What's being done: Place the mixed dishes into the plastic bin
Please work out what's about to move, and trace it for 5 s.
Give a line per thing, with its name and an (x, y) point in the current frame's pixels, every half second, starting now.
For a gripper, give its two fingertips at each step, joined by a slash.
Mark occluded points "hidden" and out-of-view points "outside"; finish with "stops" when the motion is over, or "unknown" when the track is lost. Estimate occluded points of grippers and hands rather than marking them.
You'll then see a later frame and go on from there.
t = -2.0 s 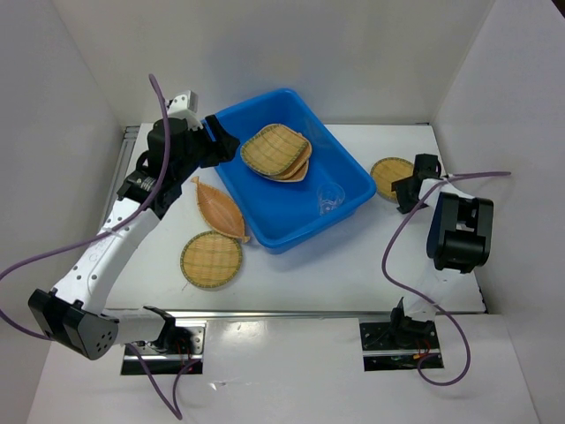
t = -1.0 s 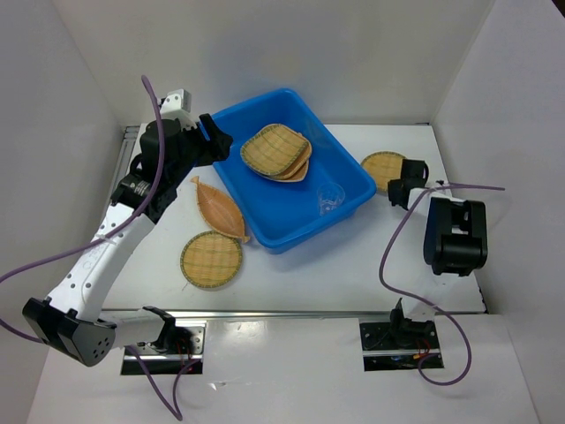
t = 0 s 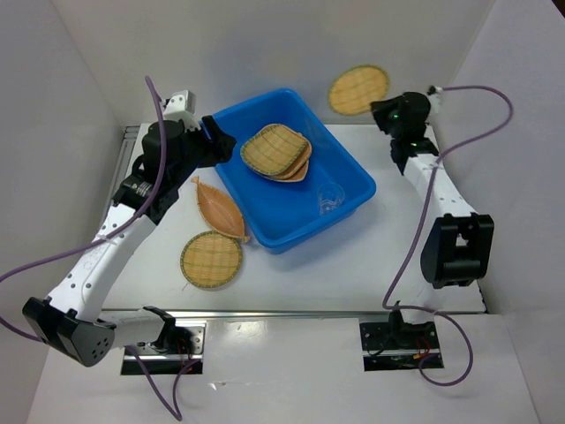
small round woven plate: (358, 90) (267, 147) (263, 144) (268, 146) stops
robot's left gripper: (216, 142)/(234, 139) (215, 151)/(236, 148) (213, 153)/(233, 150) (212, 156)/(233, 152) (207, 157)/(229, 154) (187, 208)/(210, 203) (187, 248)/(206, 235) (180, 267)/(196, 249) (194, 285)/(203, 268) (198, 279)/(201, 270) (196, 270)/(198, 267)
robot's right gripper: (373, 105)/(373, 105) (287, 146)/(287, 146) (284, 142)/(284, 142) (292, 144)/(294, 145) (298, 146)/(305, 151) (345, 130)/(357, 138) (360, 138)/(373, 146) (389, 143)/(403, 152) (386, 147)/(400, 155) stops

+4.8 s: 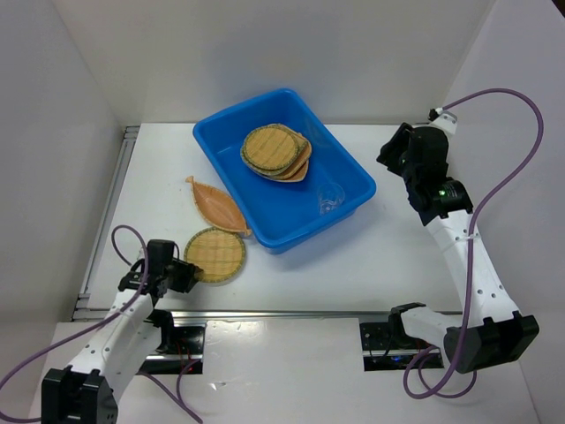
round woven plate: (215, 254) (214, 241) (206, 223) (196, 209) (211, 144) (244, 132) (272, 133) (276, 141) stops
orange leaf-shaped woven dish: (219, 207) (216, 202) (216, 190) (204, 189) (201, 193) stops
robot's left gripper: (197, 278)/(200, 270) (197, 254)/(197, 254) (185, 227)/(185, 227) (178, 221)/(178, 221) (179, 149)/(179, 149) (238, 139)/(238, 139) (254, 134)/(254, 134) (245, 150)/(256, 140) (187, 116)/(204, 103) (170, 201)/(184, 188) (184, 213)/(195, 203)

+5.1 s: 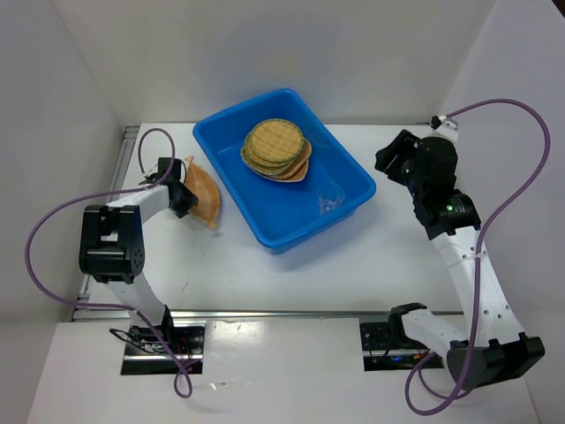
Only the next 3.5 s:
orange leaf-shaped woven dish: (201, 193) (206, 163) (209, 120) (244, 113) (273, 133) stops
robot's left gripper: (188, 211)/(194, 205) (185, 199)/(185, 199) (148, 137)/(148, 137) (242, 122)/(242, 122) (260, 143)/(260, 143) (251, 145)/(267, 131) (198, 133)/(221, 120) (157, 211)/(181, 198)
robot's right gripper: (379, 152)/(396, 160) (380, 153)/(397, 160) (380, 153)/(397, 160) (377, 153)/(394, 161) (375, 158)/(392, 166) (375, 158)/(392, 166) (375, 166)/(396, 174) (367, 194)/(393, 203)

